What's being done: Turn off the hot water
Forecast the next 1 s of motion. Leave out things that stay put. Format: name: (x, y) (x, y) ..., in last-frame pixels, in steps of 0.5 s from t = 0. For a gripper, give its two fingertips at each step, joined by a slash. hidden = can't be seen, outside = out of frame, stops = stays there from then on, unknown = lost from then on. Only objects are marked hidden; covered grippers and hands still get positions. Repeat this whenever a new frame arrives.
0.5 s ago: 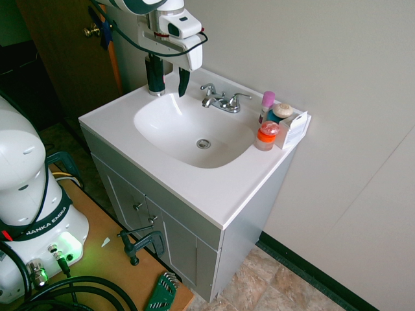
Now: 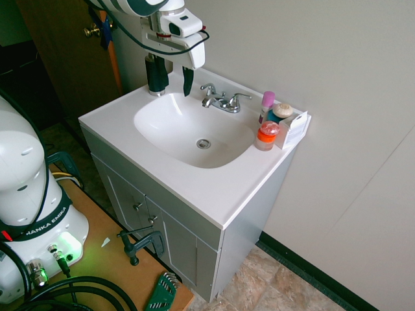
robot gripper: (166, 86)/(186, 96) (192, 89)/(210, 94) (205, 92)/(221, 95)

